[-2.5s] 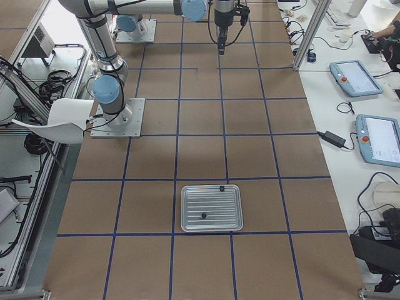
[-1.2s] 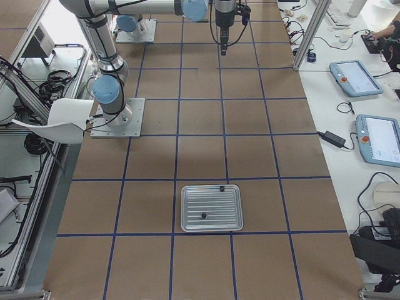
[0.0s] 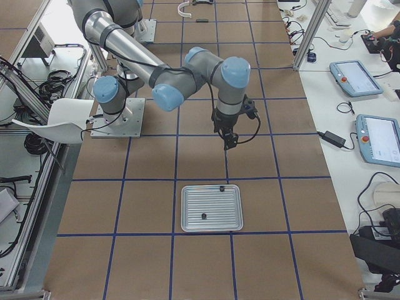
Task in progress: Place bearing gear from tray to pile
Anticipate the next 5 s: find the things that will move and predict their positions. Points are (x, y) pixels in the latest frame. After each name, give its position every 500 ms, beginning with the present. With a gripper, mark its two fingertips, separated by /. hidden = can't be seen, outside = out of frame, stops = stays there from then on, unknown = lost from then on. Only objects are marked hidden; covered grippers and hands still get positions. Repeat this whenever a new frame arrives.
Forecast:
small black bearing gear: (204, 216) (204, 216) hidden hidden hidden hidden hidden (226, 149) (221, 113) (218, 82) (216, 57)
robot's right gripper: (217, 133)/(227, 150) (203, 186)/(214, 203) (199, 203)/(209, 220) (200, 207)/(209, 224) (201, 208)/(208, 223) (204, 212)/(207, 218) (211, 206)/(213, 210) (221, 155)/(223, 160) (220, 105)/(220, 109) (217, 66)/(217, 70) (216, 55)/(215, 58)

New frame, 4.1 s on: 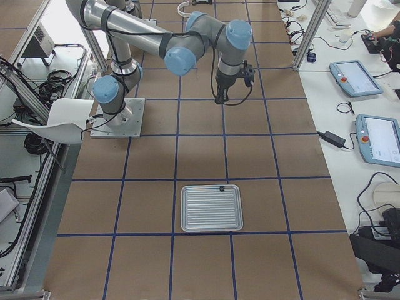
small black bearing gear: (219, 103) (217, 75) (215, 58) (212, 62) (210, 66) (210, 66) hidden hidden hidden hidden (211, 65)
robot's left gripper: outside/(210, 5) outside/(210, 5) (210, 0)/(212, 8) (212, 4)/(214, 12) (217, 12)/(218, 20) (215, 25)/(217, 34) (212, 43)/(215, 52) (210, 59)/(211, 68) (213, 63)/(213, 71) (211, 64)/(211, 71) (210, 67)/(210, 69)
robot's right gripper: (219, 94)/(219, 98) (217, 61)/(216, 64) (215, 56)/(214, 58) (211, 60)/(211, 63) (215, 52)/(214, 62) (218, 50)/(217, 62) (220, 65)/(222, 77) (220, 102)/(225, 117) (221, 145)/(233, 160) (223, 173)/(240, 183) (221, 182)/(239, 187)

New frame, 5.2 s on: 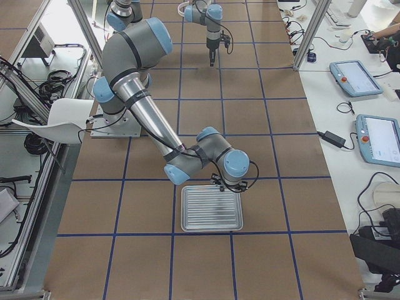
small black bearing gear: (211, 65) (217, 32) (221, 10) hidden hidden hidden hidden hidden hidden hidden hidden
small black bearing gear: (222, 188) hidden hidden hidden hidden hidden (229, 155) (227, 126) (224, 82) (221, 69) (219, 68)
robot's left gripper: (212, 62)/(213, 64) (220, 32)/(220, 33) (220, 5)/(220, 6) (214, 4)/(213, 5) (210, 9)/(210, 10) (207, 11)/(206, 13) (208, 7)/(208, 12) (217, 6)/(217, 12) (224, 9)/(222, 15) (224, 16)/(223, 21) (223, 20)/(221, 24)
robot's right gripper: (218, 186)/(236, 190) (216, 187)/(233, 192) (215, 188)/(232, 192) (215, 188)/(231, 192) (220, 190)/(225, 191) (223, 190)/(228, 191) (226, 170)/(231, 172) (225, 121)/(229, 124) (222, 78)/(225, 81) (220, 57)/(221, 60) (219, 56)/(220, 58)

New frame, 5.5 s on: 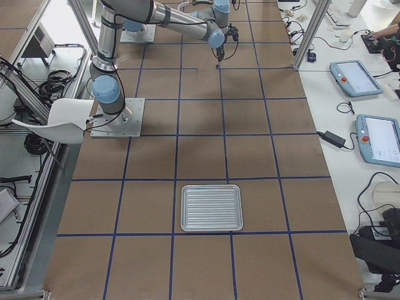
robot's left gripper: (219, 24)/(219, 28) (217, 32)/(217, 36) (213, 44)/(215, 51) (209, 55)/(217, 62) (207, 62)/(218, 68) (207, 63)/(218, 69) (209, 63)/(219, 69) (212, 66)/(219, 70) (215, 67)/(218, 69) (217, 57)/(219, 58) (219, 31)/(219, 33)
robot's right gripper: (218, 57)/(219, 61) (221, 48)/(224, 59) (222, 45)/(224, 56) (218, 35)/(219, 48) (217, 30)/(217, 42) (218, 31)/(217, 43) (220, 31)/(219, 44) (221, 32)/(222, 44) stops

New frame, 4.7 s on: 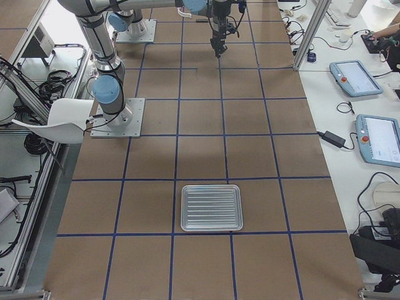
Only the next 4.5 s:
robot's left gripper: (217, 50)/(219, 51) (218, 23)/(218, 25) (212, 19)/(212, 20) (211, 16)/(211, 17) (209, 15)/(209, 16) (210, 12)/(209, 16) outside/(216, 7) outside/(226, 1) outside outside

